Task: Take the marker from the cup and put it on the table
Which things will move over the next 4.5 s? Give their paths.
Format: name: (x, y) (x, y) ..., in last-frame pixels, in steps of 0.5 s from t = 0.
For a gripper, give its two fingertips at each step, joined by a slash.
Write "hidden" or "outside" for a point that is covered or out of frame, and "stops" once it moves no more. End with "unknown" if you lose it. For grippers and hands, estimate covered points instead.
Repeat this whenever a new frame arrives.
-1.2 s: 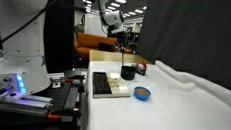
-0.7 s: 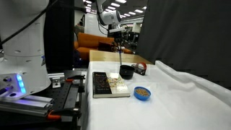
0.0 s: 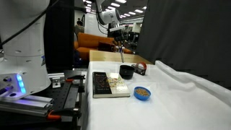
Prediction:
gray marker with blue cap: (122, 55) (118, 57) (118, 60) (117, 62) (116, 64) (114, 65) (113, 68) (112, 70) stops
gripper: (122, 49)/(120, 49) (118, 51)/(117, 51) (119, 54)/(117, 54) (117, 56)/(115, 57) (116, 58)/(115, 58) (115, 60)/(113, 60) (116, 60)/(112, 60) stops

